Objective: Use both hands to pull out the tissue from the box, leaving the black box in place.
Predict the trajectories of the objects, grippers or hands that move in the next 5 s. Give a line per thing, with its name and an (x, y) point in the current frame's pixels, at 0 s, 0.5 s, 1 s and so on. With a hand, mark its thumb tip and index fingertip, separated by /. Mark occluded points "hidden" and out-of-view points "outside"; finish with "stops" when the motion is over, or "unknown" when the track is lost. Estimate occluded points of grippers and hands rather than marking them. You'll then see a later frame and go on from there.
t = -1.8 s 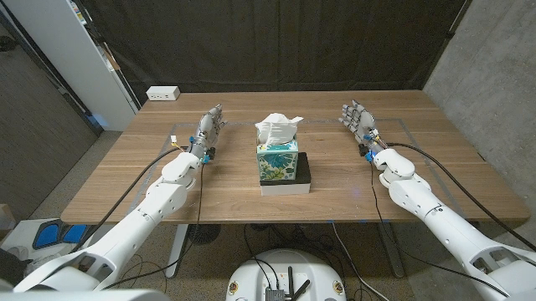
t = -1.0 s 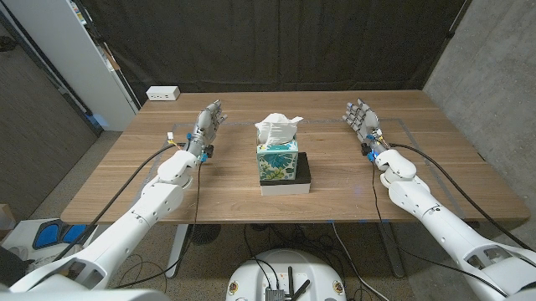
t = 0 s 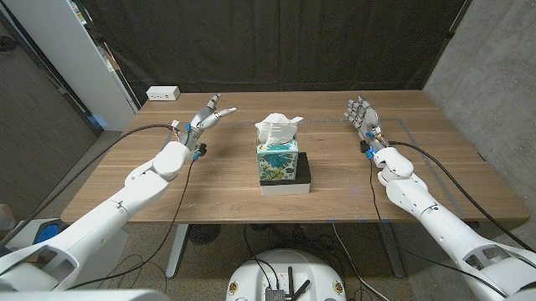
left robot hand: (236, 109)/(220, 94) (238, 112)/(219, 94) (237, 116)/(218, 97) (237, 119)/(217, 99) (238, 123)/(217, 102) (238, 127)/(217, 105) (240, 133)/(218, 110) (241, 139)/(219, 116) (242, 145)/(221, 120) (242, 151)/(222, 125) (241, 158)/(221, 130)

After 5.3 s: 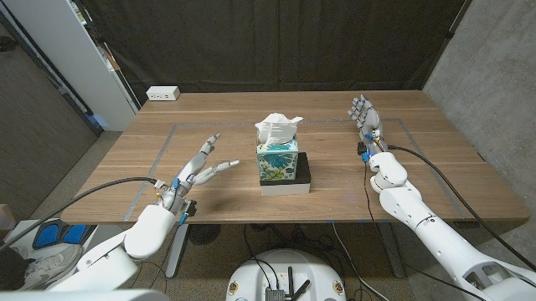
left robot hand: (240, 161)/(220, 133) (243, 163)/(224, 133) (246, 164)/(229, 132) (252, 165)/(238, 132) (257, 165)/(246, 132) (261, 165)/(254, 132) (265, 165)/(261, 131) (268, 164)/(265, 132) (268, 163)/(265, 132) (267, 162)/(265, 133) (265, 158)/(260, 128)

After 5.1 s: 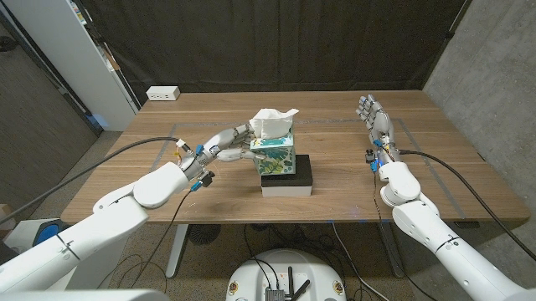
white tissue: (272, 123) (269, 117) (267, 116) (266, 115) (265, 115) (265, 114) (266, 113) (268, 112) stops
left robot hand: (265, 157)/(259, 127) (260, 152)/(255, 123) (259, 152)/(253, 122) (257, 151)/(251, 122) (255, 150)/(250, 121) (256, 150)/(250, 120) (257, 149)/(251, 120) (258, 148)/(253, 119) stops
right robot hand: (369, 95)/(362, 97) (370, 96)/(363, 98) (372, 99)/(364, 101) (373, 102)/(365, 103) (374, 105)/(366, 106) (377, 109)/(369, 110) (380, 114)/(373, 115) (385, 119)/(378, 119) (388, 122)/(380, 123) (389, 125)/(381, 126) (391, 128)/(383, 129)

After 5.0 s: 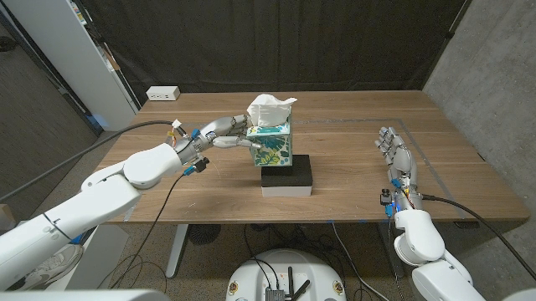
floral tissue box: (271, 140) (271, 140) (271, 139) (272, 138) (273, 136) (273, 134) (274, 133) stops
white tissue: (271, 110) (271, 110) (271, 109) (271, 108) (272, 106) (273, 104) (274, 103) stops
left robot hand: (260, 146)/(255, 117) (261, 146)/(256, 117) (261, 145)/(256, 116) (262, 144)/(257, 115) (263, 142)/(257, 114) (264, 140)/(259, 111) (265, 139)/(260, 110) stops
right robot hand: (391, 128)/(383, 129) (392, 119)/(382, 120) (393, 110)/(381, 112) (395, 99)/(380, 102) (396, 86)/(380, 92) (397, 75)/(380, 83) (393, 67)/(378, 75) (384, 65)/(375, 67) (375, 62)/(373, 59) (360, 61)/(366, 54) (351, 63)/(362, 51)

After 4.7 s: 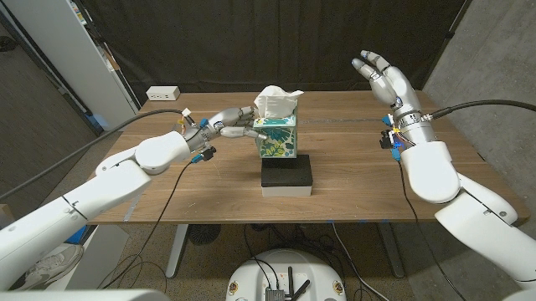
right robot hand: (353, 61)/(363, 53) (349, 64)/(362, 49) (349, 69)/(362, 51) (348, 71)/(361, 52) (343, 74)/(353, 53) (332, 77)/(340, 55) (320, 81)/(326, 58) (308, 85)/(312, 63) (297, 91)/(300, 69) (290, 97)/(291, 77) (285, 103)/(284, 83)

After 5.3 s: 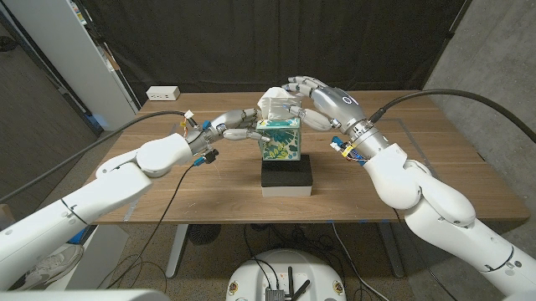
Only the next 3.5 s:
right robot hand: (283, 106)/(282, 87) (287, 111)/(288, 94) (290, 109)/(291, 100) (290, 106)/(291, 98) (289, 102)/(289, 94) (287, 97)/(286, 89) (284, 88)/(283, 80) (284, 76)/(283, 68)

